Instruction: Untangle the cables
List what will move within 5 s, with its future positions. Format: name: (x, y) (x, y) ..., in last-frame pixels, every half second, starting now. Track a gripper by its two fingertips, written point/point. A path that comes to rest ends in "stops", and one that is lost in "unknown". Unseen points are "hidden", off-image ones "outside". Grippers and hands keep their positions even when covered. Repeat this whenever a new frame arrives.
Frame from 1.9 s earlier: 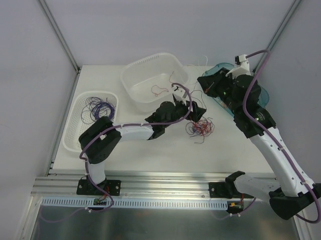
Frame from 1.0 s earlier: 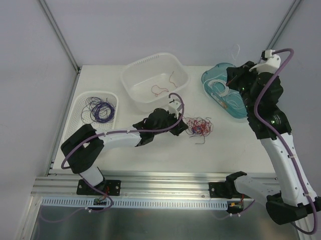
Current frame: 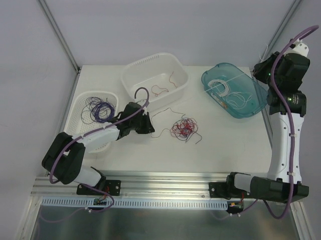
white cable: (235, 77) (230, 80) (236, 96) stops
white cable: (185, 128) (182, 128) (182, 128) (181, 129) (180, 130) (178, 131) (177, 131) (176, 131) (176, 130) (176, 129) (176, 127)
short red cable: (171, 124) (168, 125) (168, 125) (168, 126) (167, 127) (167, 128) (166, 128) (165, 128) (167, 128) (171, 126) (174, 124)
long red cable: (185, 128) (181, 129) (181, 129) (181, 130) (179, 131) (177, 132) stops
purple cable: (186, 130) (183, 131) (183, 131) (183, 132) (181, 133) (179, 134) stops
robot's left gripper: (153, 130)/(153, 130) (153, 130)/(153, 130) (157, 133)/(158, 133) (158, 134)/(159, 134) (159, 134)/(160, 134) (159, 134)/(159, 135) (159, 135)/(159, 135) (159, 136)/(159, 136) (158, 136)/(159, 136) (147, 129)/(156, 133) (146, 128)/(158, 133)
robot's right gripper: (259, 65)/(259, 65) (226, 83)/(231, 86) (192, 115)/(203, 111) (177, 117)/(187, 112) (166, 114)/(175, 109) (163, 125)/(170, 118) (155, 121)/(161, 113) (148, 118)/(154, 111) (149, 115)/(149, 115) (160, 110)/(160, 110) (172, 109)/(172, 109)

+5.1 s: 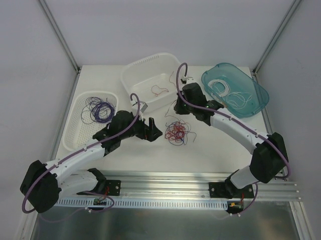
white cable: (177, 126) (177, 126) (178, 125) (182, 123) (196, 105) (215, 75) (237, 67) (253, 77) (240, 90) (239, 95) (239, 97)
short red cable: (174, 124) (174, 123) (174, 122) (170, 120) (166, 124) (163, 131) (163, 133) stops
robot's left gripper: (150, 127)/(162, 132) (159, 113)/(169, 119) (168, 111)/(172, 116) (168, 116)/(168, 117) (150, 126)/(151, 127) (150, 140)/(150, 140) (149, 144)/(150, 144) (146, 138)/(156, 140) (146, 135)/(158, 138) (146, 132)/(158, 135) (145, 130)/(158, 134)
robot's right gripper: (175, 108)/(175, 108) (180, 106)/(180, 106) (180, 106)/(180, 106) (186, 105)/(186, 105) (219, 79)/(219, 79) (252, 32)/(252, 32) (276, 6)/(276, 6) (276, 20)/(276, 20) (257, 52)/(257, 52) (246, 93)/(247, 94) (244, 85)/(258, 94)

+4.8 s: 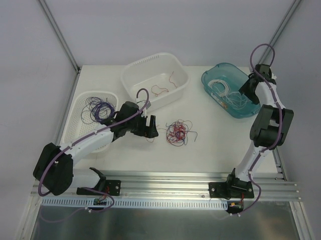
short red cable: (162, 134) (162, 134) (162, 134) (162, 134) (162, 134) (162, 134) (162, 133) (162, 130) (158, 114) (136, 86) (97, 52)
long red cable: (178, 132) (178, 132) (178, 132) (177, 132) (177, 133) (177, 133) (177, 133) (176, 134) (185, 132) (204, 132) (212, 134)
purple cable: (178, 134) (178, 134) (178, 134) (178, 134) (178, 134) (178, 134) (178, 134) (178, 135) (187, 133) (205, 133) (212, 136)
robot's left gripper: (146, 131)/(158, 134) (146, 129)/(159, 133) (153, 126)/(164, 125) (159, 131)/(163, 129) (154, 135)/(161, 132) (157, 131)/(166, 122) (162, 129)/(164, 127) (159, 128)/(159, 128) (151, 109)/(152, 109) (125, 73)/(125, 73) (105, 35)/(106, 35)
robot's right gripper: (243, 94)/(253, 102) (221, 89)/(238, 95) (187, 131)/(203, 131) (184, 128)/(200, 128) (181, 128)/(196, 128) (183, 128)/(198, 128) (183, 129)/(199, 130) (176, 128)/(192, 129) (185, 132)/(195, 133) (212, 135)/(222, 139) (216, 138)/(227, 142)

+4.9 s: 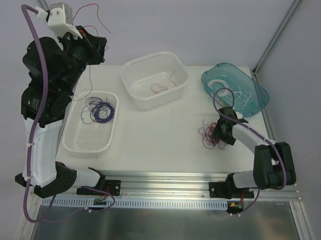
short red cable: (92, 53) (131, 49) (144, 52) (141, 53) (149, 78) (152, 86) stops
long red cable: (212, 134) (211, 134) (211, 135) (211, 135) (211, 135) (211, 135) (204, 132) (193, 127) (185, 126) (181, 131) (181, 132)
purple cable: (212, 136) (212, 136) (212, 136) (212, 136) (212, 136) (212, 136) (205, 133) (193, 128) (184, 126) (182, 129) (182, 129)
robot's left gripper: (105, 38)/(105, 38) (122, 28)/(123, 28) (138, 22)/(139, 22) (146, 21)/(146, 21) (143, 52)/(157, 52) (139, 80)/(155, 80) (150, 126)/(165, 128) (152, 126)/(166, 128) (154, 125)/(167, 127) (163, 120)/(175, 122) (172, 127)/(179, 125)
robot's right gripper: (217, 137)/(227, 142) (213, 134)/(225, 139) (209, 133)/(222, 137) (207, 131)/(220, 135) (205, 132)/(217, 136) (207, 129)/(215, 131) (204, 132)/(205, 132) (193, 114)/(193, 114) (186, 132)/(190, 132) (194, 131)/(202, 131) (196, 130)/(207, 131)

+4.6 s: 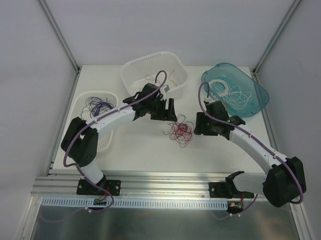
long red cable: (181, 132) (181, 132) (181, 132) (174, 129) (166, 126) (163, 127) (162, 135) (160, 132) (157, 110) (164, 114) (179, 127)
purple cable: (182, 129) (182, 129) (182, 129) (178, 128) (175, 129) (174, 131) (174, 133) (179, 135) (195, 136) (203, 139) (204, 138)
robot's left gripper: (166, 119)/(177, 120) (173, 128)/(179, 127) (174, 127)/(175, 127) (170, 117)/(171, 117) (165, 100)/(165, 100) (164, 105)/(164, 105) (157, 123)/(157, 123) (148, 105)/(148, 105) (113, 54)/(114, 54) (123, 54)/(123, 54) (156, 110)/(156, 110)
robot's right gripper: (195, 132)/(205, 132) (196, 130)/(207, 132) (193, 129)/(204, 130) (181, 130)/(191, 131) (182, 130)/(190, 132) (175, 120)/(185, 121) (160, 129)/(170, 126) (167, 131)/(179, 128) (189, 132)/(201, 132) (195, 135)/(208, 136) (191, 118)/(204, 118)

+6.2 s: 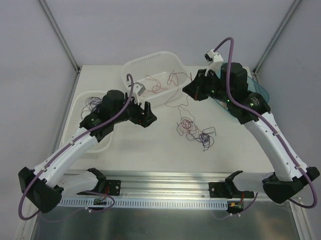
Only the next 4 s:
long red cable: (184, 111) (180, 118) (180, 117) (176, 121) (174, 124) (175, 121) (174, 117) (173, 112) (173, 111)
purple cable: (205, 139) (204, 138) (204, 138) (202, 140) (200, 141) (200, 142) (207, 145) (215, 149) (223, 152)
robot's left gripper: (145, 111)/(157, 118) (167, 112)/(177, 124) (178, 115)/(178, 115) (173, 110)/(173, 111) (170, 112)/(171, 112) (167, 111)/(167, 111) (123, 66)/(123, 66) (107, 41)/(108, 41) (124, 68)/(124, 68)
robot's right gripper: (184, 89)/(184, 89) (180, 93)/(180, 93) (178, 94)/(179, 94) (189, 113)/(199, 114) (177, 129)/(186, 129) (180, 130)/(183, 130) (200, 136)/(202, 136) (209, 139)/(212, 140) (209, 137)/(213, 138)

